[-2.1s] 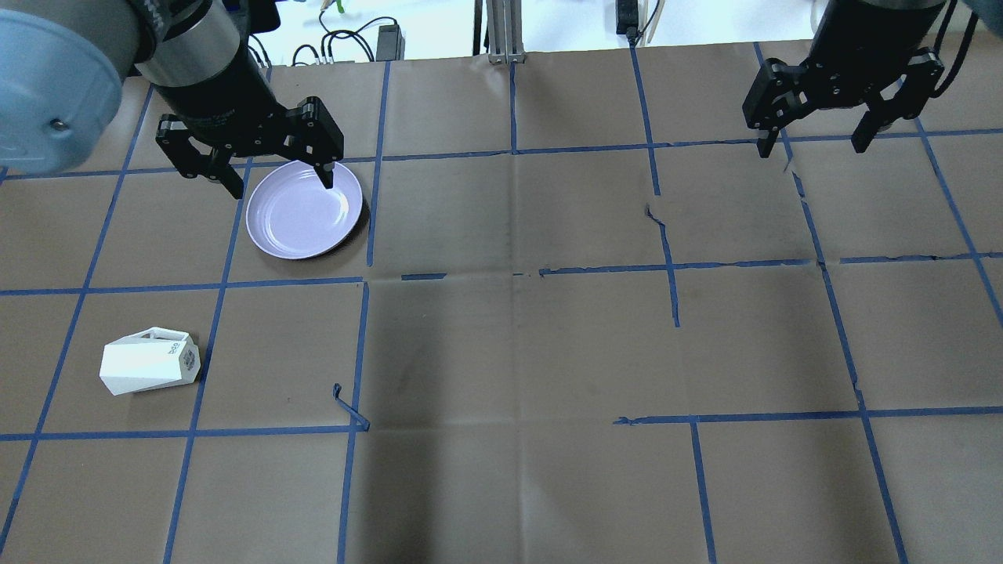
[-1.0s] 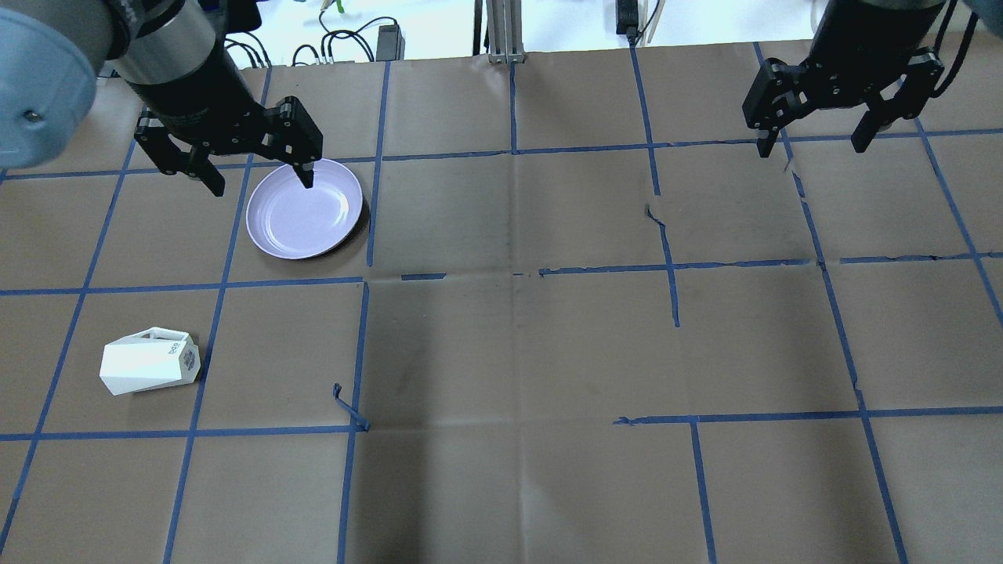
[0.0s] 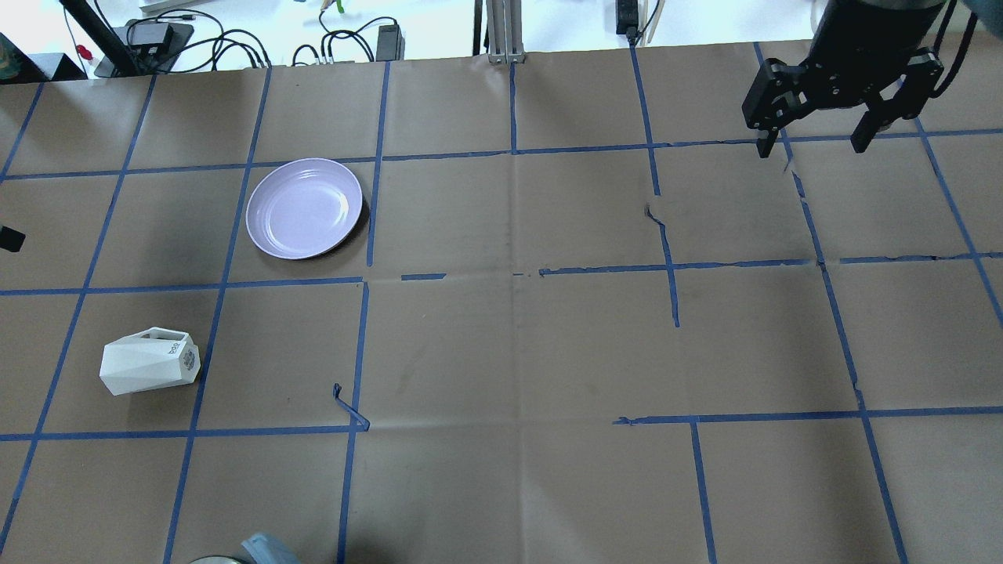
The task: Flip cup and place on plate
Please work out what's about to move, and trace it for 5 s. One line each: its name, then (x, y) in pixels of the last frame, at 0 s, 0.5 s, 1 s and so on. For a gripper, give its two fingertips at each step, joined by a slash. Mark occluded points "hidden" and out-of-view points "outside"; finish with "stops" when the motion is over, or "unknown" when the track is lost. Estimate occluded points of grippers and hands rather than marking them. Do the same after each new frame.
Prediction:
white faceted cup: (149, 362) (149, 362) (149, 362) (149, 362) (149, 362) (149, 362) (149, 358) (147, 351) (132, 332) (108, 280) (110, 228)
robot's left gripper: outside/(25, 240) outside/(4, 297) (57, 340)/(49, 336) (97, 356)/(74, 351) (108, 353)/(76, 344) (121, 352)/(87, 341) (126, 345)/(99, 335) (118, 340)/(115, 339) (89, 325)/(88, 324) (26, 265)/(25, 264) (104, 190)/(106, 189)

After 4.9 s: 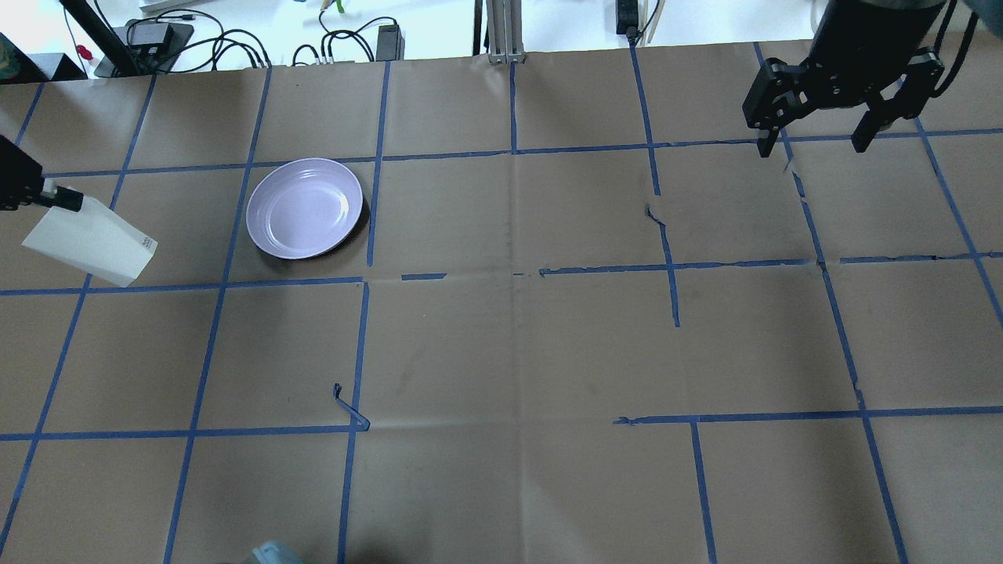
white faceted cup: (89, 240) (182, 187) (246, 160) (273, 164) (287, 180) (295, 191) stops
robot's left gripper: (79, 205)/(80, 204) (196, 149)/(199, 149) (273, 128)/(275, 128) (295, 138)/(297, 139) (311, 156)/(313, 156) (309, 175)/(313, 176) (275, 166)/(310, 177) (243, 165)/(305, 178) (256, 177)/(330, 184) (267, 191)/(347, 196) (255, 196)/(336, 200)

